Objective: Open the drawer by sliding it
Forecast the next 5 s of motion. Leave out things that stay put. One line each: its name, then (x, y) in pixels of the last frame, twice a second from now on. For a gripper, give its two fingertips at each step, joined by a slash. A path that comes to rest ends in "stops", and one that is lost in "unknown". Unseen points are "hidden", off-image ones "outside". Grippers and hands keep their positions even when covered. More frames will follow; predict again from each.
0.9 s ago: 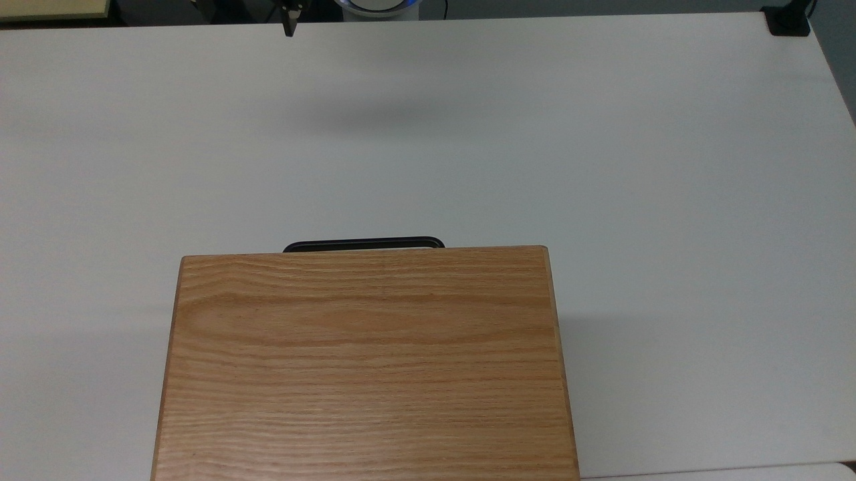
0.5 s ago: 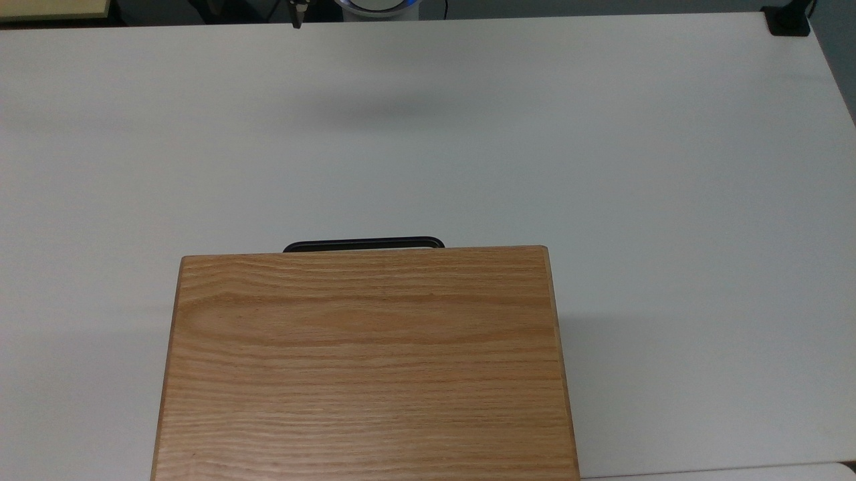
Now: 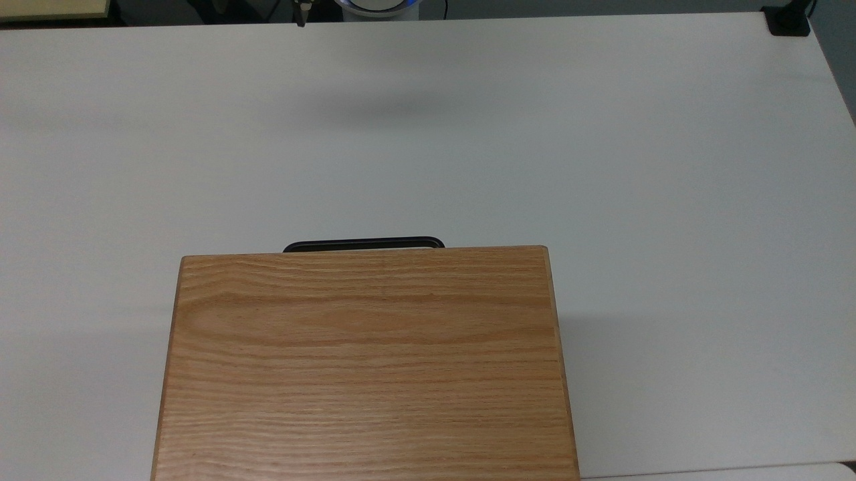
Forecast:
wooden drawer with black handle: (365, 357) (365, 357) (365, 357) (365, 357) (365, 357) (365, 357) (365, 357) (365, 357) (365, 353) (361, 308) (360, 221)
gripper: (227, 16)/(300, 28) (228, 17)/(301, 28) (228, 20)/(302, 26) (229, 22)/(303, 31) (279, 84)/(339, 115) (345, 166)/(365, 210) (378, 220)/(386, 253) (374, 248)/(375, 255) (373, 248)/(374, 254) (363, 200)/(364, 206) (360, 111)/(363, 116)

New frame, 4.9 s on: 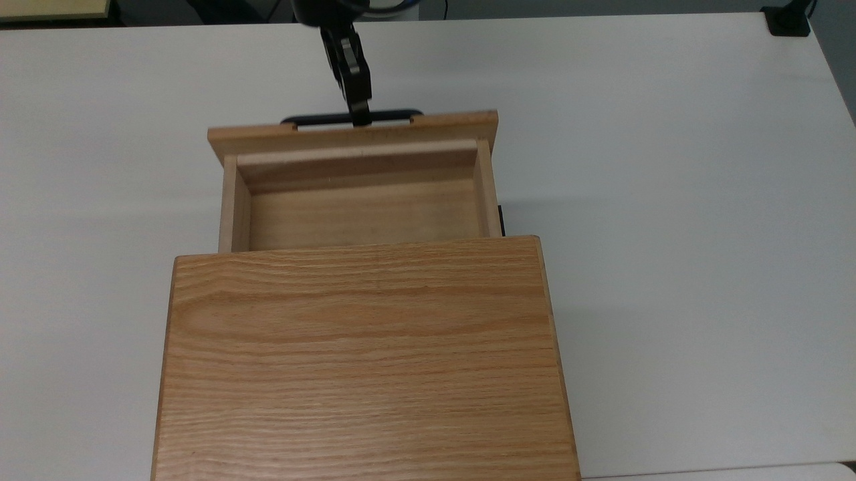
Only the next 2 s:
wooden drawer with black handle: (360, 227) (359, 191) (358, 163) stops
gripper: (361, 120)/(363, 126) (361, 86)/(364, 91) (368, 50)/(383, 63) (323, 16)/(389, 23) (274, 26)/(348, 28)

